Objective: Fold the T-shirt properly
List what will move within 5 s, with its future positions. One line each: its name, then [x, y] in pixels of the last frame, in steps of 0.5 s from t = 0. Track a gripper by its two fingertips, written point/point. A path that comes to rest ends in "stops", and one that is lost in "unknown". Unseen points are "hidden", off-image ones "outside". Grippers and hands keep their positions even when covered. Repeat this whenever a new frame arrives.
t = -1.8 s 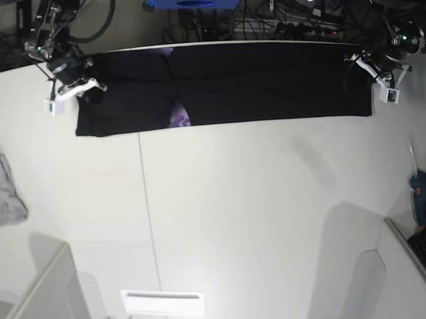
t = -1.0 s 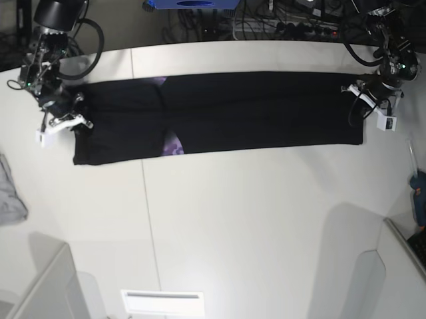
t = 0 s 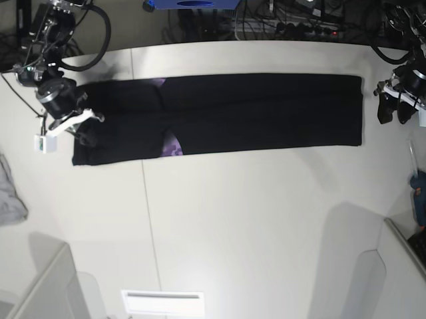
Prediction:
black T-shirt with orange and purple print: [216, 116] [216, 116] [216, 116] [218, 114] [217, 114] [211, 114] [204, 115] [196, 115] [192, 115] stops
robot's left gripper: [398, 122]/[381, 123] [381, 111]/[356, 112] [365, 117]/[339, 115] [349, 115]/[347, 115] [363, 116]/[362, 116] [333, 114]/[330, 114] [290, 117]/[288, 116] [251, 122]/[249, 121] [230, 119]/[228, 118] [225, 123]/[223, 122] [226, 118]/[224, 117]
robot's right gripper: [89, 149]/[89, 149] [91, 143]/[91, 143] [92, 139]/[92, 139] [92, 138]/[92, 138] [92, 137]/[92, 137] [101, 136]/[101, 136] stops

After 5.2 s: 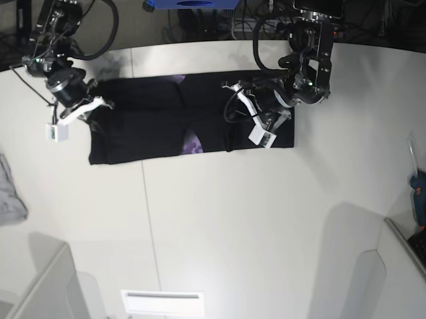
black T-shirt with orange and purple print: [190, 115] [190, 115] [190, 115] [190, 115] [190, 115] [190, 115] [190, 116] [187, 118] [183, 119] [183, 122] [183, 125]
robot's left gripper: [230, 120]/[221, 115] [216, 122]/[197, 110] [217, 129]/[203, 120] [301, 115]/[300, 115] [325, 106]/[325, 106] [305, 99]/[304, 99] [286, 101]/[286, 101] [273, 110]/[273, 110] [261, 111]/[261, 111] [242, 114]/[242, 114] [246, 121]/[246, 120]
robot's right gripper: [101, 135]/[101, 135] [101, 135]/[101, 135] [101, 138]/[101, 138] [89, 143]/[71, 134] [91, 143]/[75, 131] [103, 138]/[87, 129] [119, 134]/[102, 129] [112, 129]/[111, 129] [109, 129]/[107, 129] [105, 140]/[103, 140] [107, 145]/[104, 145]

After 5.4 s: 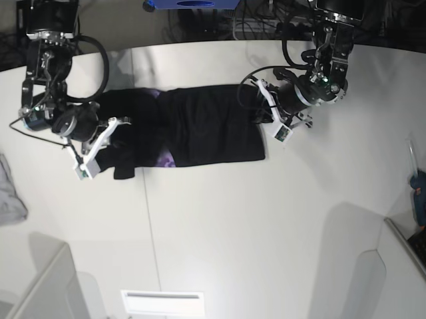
black T-shirt with orange and purple print: [183, 128] [198, 128] [211, 126] [222, 128] [225, 126] stops
robot's left gripper: [249, 121]/[249, 120] [258, 122]/[258, 122] [268, 118]/[268, 118] [268, 118]/[268, 118] [268, 115]/[267, 115] [288, 110]/[288, 110] [316, 97]/[316, 97] [317, 96]/[317, 96] [317, 97]/[317, 97] [320, 99]/[320, 98] [339, 103]/[339, 103]
robot's right gripper: [125, 148]/[123, 149] [158, 145]/[155, 146] [187, 142]/[185, 142] [218, 146]/[216, 146] [234, 140]/[231, 140] [234, 143]/[232, 143] [235, 143]/[232, 143] [235, 143]/[232, 143] [240, 143]/[227, 142] [267, 134]/[253, 135] [306, 114]/[291, 121]

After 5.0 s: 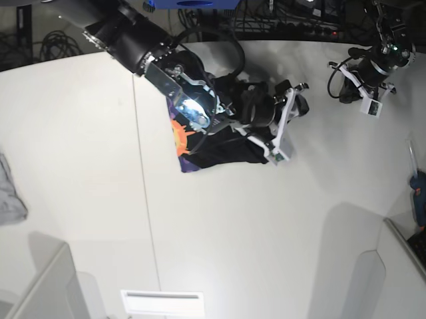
black T-shirt with orange and purple print: [225, 124] [225, 124] [226, 123] [228, 121] [229, 120] [230, 119] [230, 119] [229, 119] [224, 119] [222, 117] [221, 112]
robot's left gripper: [339, 103]/[339, 103] [346, 100]/[346, 100] [346, 98]/[346, 98] [346, 98]/[346, 98] [346, 97]/[345, 97] [337, 111]/[335, 111] [304, 124]/[277, 112] [278, 128]/[253, 118] [258, 135]/[240, 129] [250, 126]/[246, 125] [248, 129]/[244, 125]
robot's right gripper: [306, 114]/[291, 121] [210, 136]/[210, 136] [199, 127]/[199, 127] [228, 113]/[228, 113] [255, 106]/[255, 106] [238, 131]/[238, 131] [211, 131]/[211, 131] [196, 136]/[196, 136] [188, 137]/[188, 137] [150, 120]/[150, 120] [125, 103]/[125, 103]

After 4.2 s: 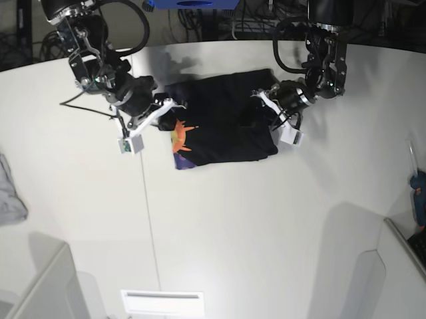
black T-shirt with orange and purple print: [222, 120] [221, 115] [221, 111] [220, 107] [216, 106] [205, 102] [203, 101] [202, 101] [202, 108] [203, 112] [203, 113]
robot's left gripper: [249, 128]/[243, 126] [250, 127]/[246, 125] [241, 132]/[238, 128] [230, 132]/[230, 126] [217, 135]/[218, 129] [202, 131]/[204, 124] [197, 134]/[199, 128] [194, 131]/[196, 125] [190, 149]/[198, 127] [163, 181]/[171, 153] [199, 211]/[199, 211]
robot's right gripper: [170, 133]/[170, 133] [138, 115]/[138, 115] [122, 97]/[122, 97] [121, 82]/[121, 82] [124, 77]/[124, 77] [124, 72]/[124, 71] [131, 68]/[131, 68] [130, 69]/[130, 69] [130, 73]/[130, 73] [130, 73]/[130, 73] [119, 77]/[119, 77]

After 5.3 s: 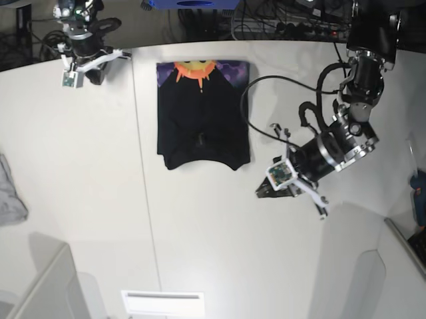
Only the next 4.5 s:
robot's left gripper: [264, 196]/[264, 196] [297, 121]/[297, 121] [309, 67]/[308, 67] [323, 33]/[323, 33] outside outside outside outside [269, 14]/[269, 14] [269, 25]/[268, 25]
robot's right gripper: [96, 88]/[96, 88] [86, 78]/[85, 78] [99, 51]/[99, 51] [108, 14]/[108, 14] outside outside outside outside outside [148, 2]/[147, 2]

